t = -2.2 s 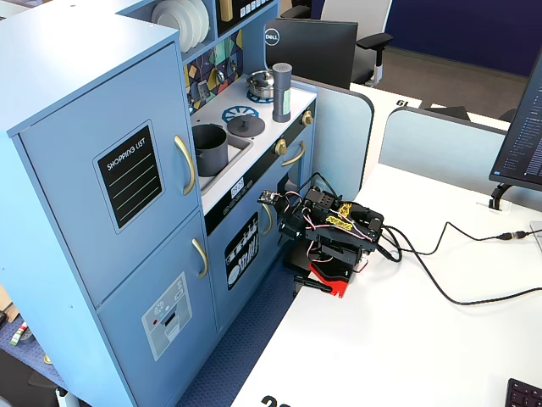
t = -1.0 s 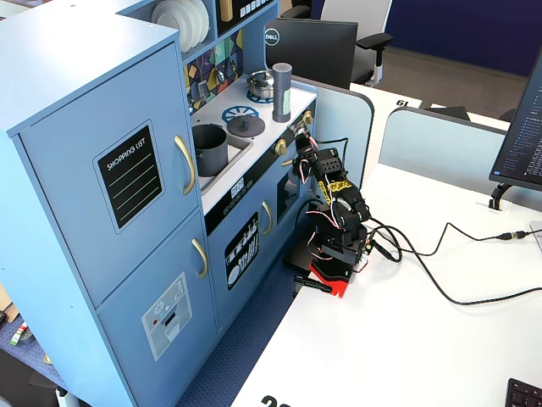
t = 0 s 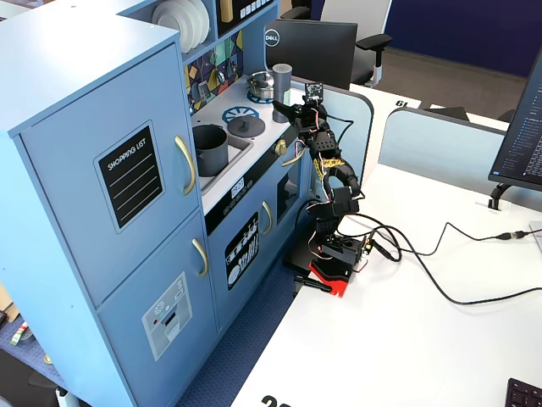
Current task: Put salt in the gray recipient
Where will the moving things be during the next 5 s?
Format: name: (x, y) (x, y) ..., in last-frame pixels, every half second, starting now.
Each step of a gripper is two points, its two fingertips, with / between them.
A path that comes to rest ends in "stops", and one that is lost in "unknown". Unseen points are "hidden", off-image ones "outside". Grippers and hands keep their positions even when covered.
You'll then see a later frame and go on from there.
gray salt shaker: (282, 92) (282, 92) (282, 92) (281, 91) (279, 88) (244, 87) (222, 101) (209, 112) (206, 116) stops
black robot gripper: (273, 102)/(303, 98) (268, 99)/(298, 93) (265, 95)/(292, 88) (265, 90)/(287, 85) (265, 84)/(285, 81) (233, 77)/(250, 74) (210, 102)/(215, 83) (195, 122)/(197, 93) (190, 123)/(197, 97) (189, 122)/(195, 97) (188, 121)/(192, 95)

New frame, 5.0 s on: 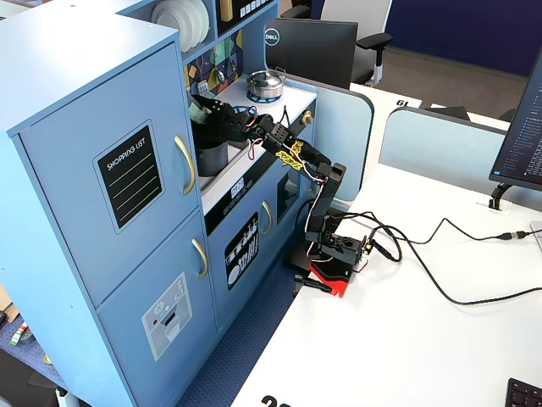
gray salt shaker: (202, 114) (201, 115) (218, 99) (260, 70) (277, 79) (278, 89) stops
black robot gripper: (188, 121)/(192, 95) (187, 122)/(190, 94) (208, 104)/(209, 80) (251, 69)/(261, 59) (263, 74)/(283, 72) (264, 85)/(284, 82) (264, 88)/(287, 85) (270, 94)/(293, 89) (278, 134)/(290, 129) (275, 197)/(280, 196) (275, 241)/(278, 240)

